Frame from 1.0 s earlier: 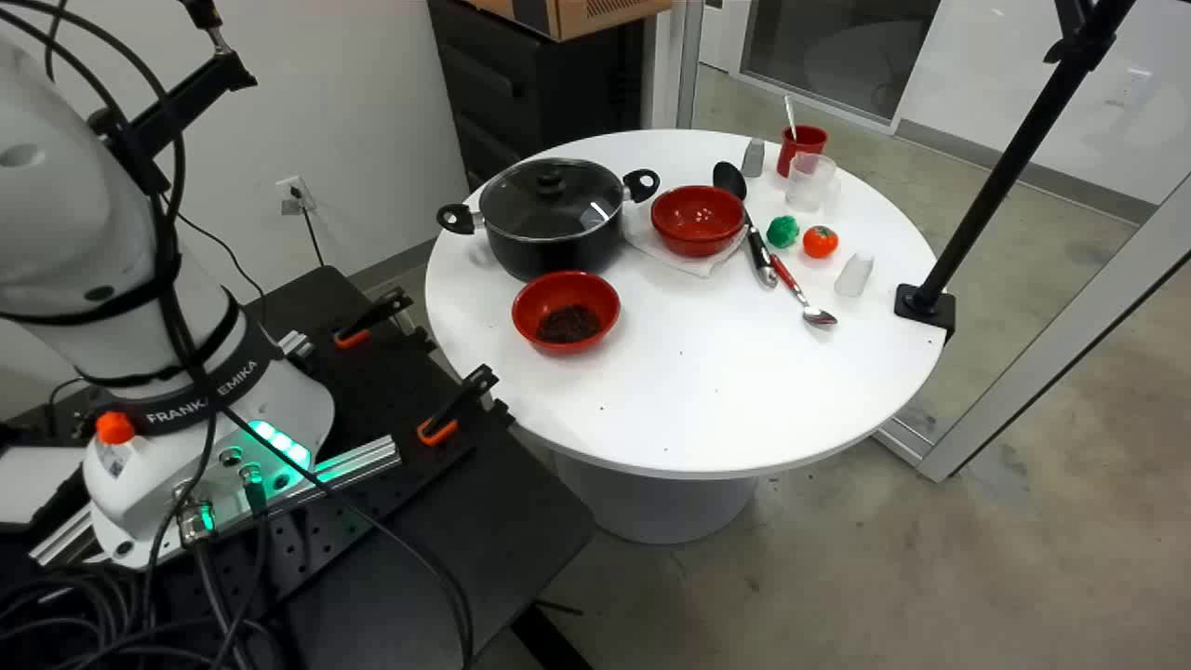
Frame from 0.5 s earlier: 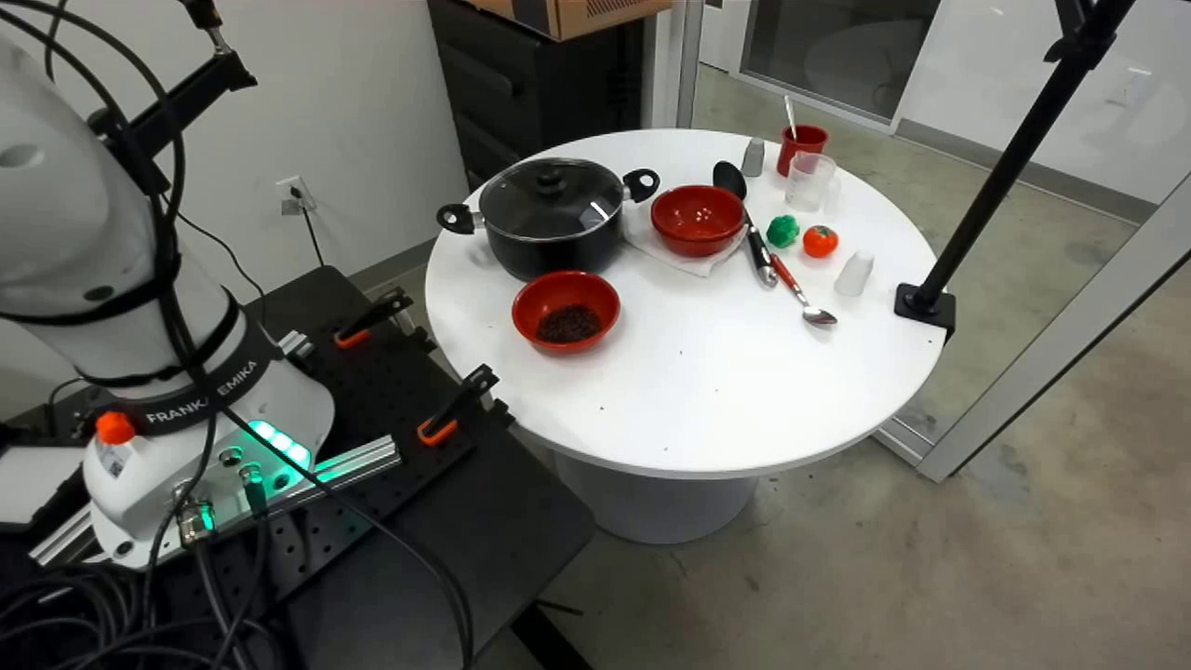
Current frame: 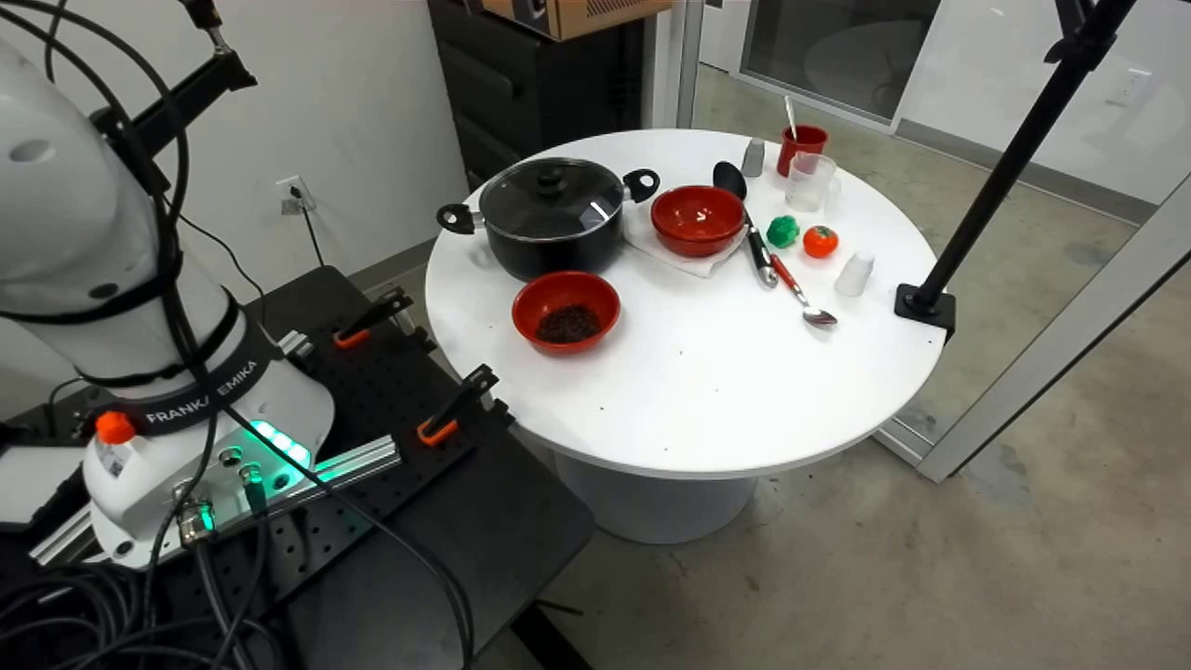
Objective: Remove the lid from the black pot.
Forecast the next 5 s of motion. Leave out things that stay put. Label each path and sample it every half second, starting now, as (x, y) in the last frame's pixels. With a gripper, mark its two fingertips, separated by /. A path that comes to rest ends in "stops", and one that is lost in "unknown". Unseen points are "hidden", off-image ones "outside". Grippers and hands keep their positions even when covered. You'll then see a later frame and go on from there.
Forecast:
glass lid with black knob: (551, 199) (551, 199) (551, 199) (551, 199) (551, 199) (551, 199) (551, 199) (551, 199) (555, 195) (573, 167) (605, 138)
gripper: (539, 15)/(483, 15) (540, 98)/(492, 102) (576, 140)/(531, 136) (572, 137)/(529, 127) (576, 144)/(532, 135) (577, 163)/(535, 153) (575, 174)/(534, 165) (566, 183)/(541, 178) (561, 183)/(540, 179) (568, 167)/(547, 160) (616, 122)/(597, 111)

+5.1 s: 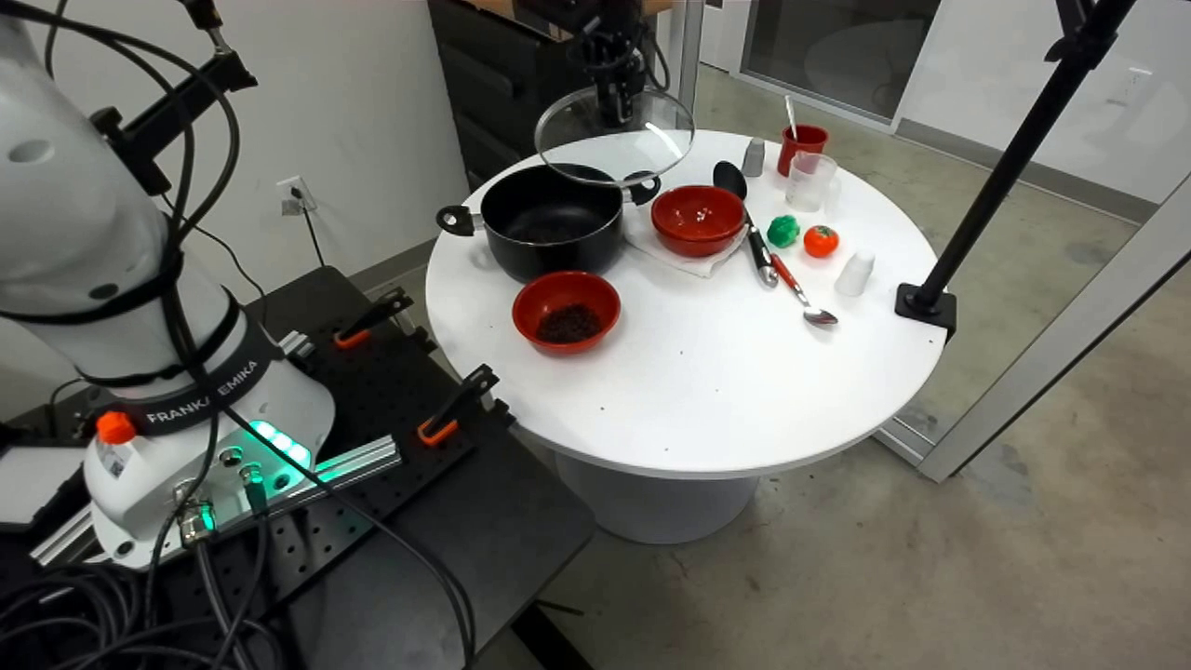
glass lid with black knob: (614, 134) (683, 155) (705, 216) (712, 253) (719, 290) (725, 322) (729, 327) (730, 323) (721, 316) stops
gripper: (625, 120)/(607, 108) (694, 139)/(676, 124) (714, 204)/(700, 185) (710, 266)/(700, 246) (719, 299)/(710, 279) (733, 313)/(723, 294) (738, 319)/(727, 300) (740, 316)/(729, 298) (729, 308)/(716, 290) (723, 310)/(699, 279) (731, 276)/(703, 241)

